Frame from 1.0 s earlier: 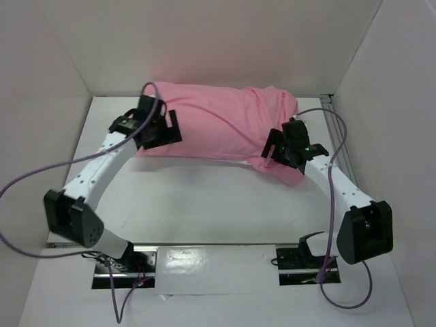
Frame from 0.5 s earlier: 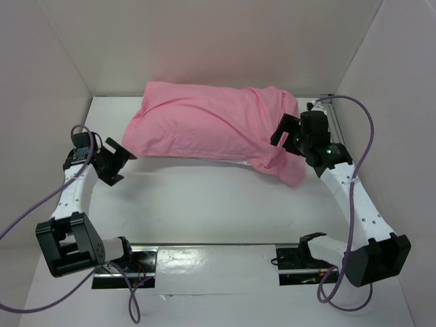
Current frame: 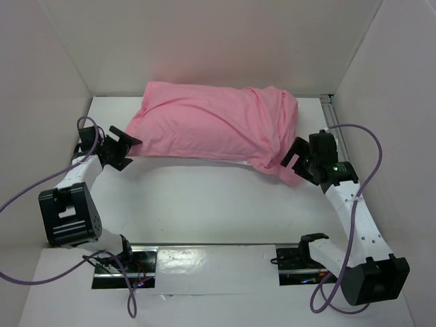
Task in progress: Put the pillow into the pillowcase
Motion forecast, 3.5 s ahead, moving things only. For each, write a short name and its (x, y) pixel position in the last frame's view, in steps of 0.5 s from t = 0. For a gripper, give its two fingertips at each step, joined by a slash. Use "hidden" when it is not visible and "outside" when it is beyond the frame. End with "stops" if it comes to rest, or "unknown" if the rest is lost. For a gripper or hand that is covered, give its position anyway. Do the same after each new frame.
pillow in pink pillowcase: (218, 126) (217, 125) (211, 127) (212, 127) (211, 127) (212, 131) (215, 150) (216, 160)
robot's left gripper: (132, 159)/(140, 142) (125, 140)/(125, 140) (116, 149)/(116, 149) (120, 149)/(120, 149) (125, 148)/(125, 148) (108, 101)/(108, 101) (81, 89)/(81, 89) (106, 108)/(113, 91)
robot's right gripper: (283, 162)/(304, 174) (278, 179)/(294, 194) (278, 176)/(283, 195) (285, 170)/(286, 188) (293, 158)/(294, 159) (326, 105)/(326, 105) (351, 88)/(351, 88) (301, 99)/(318, 111)

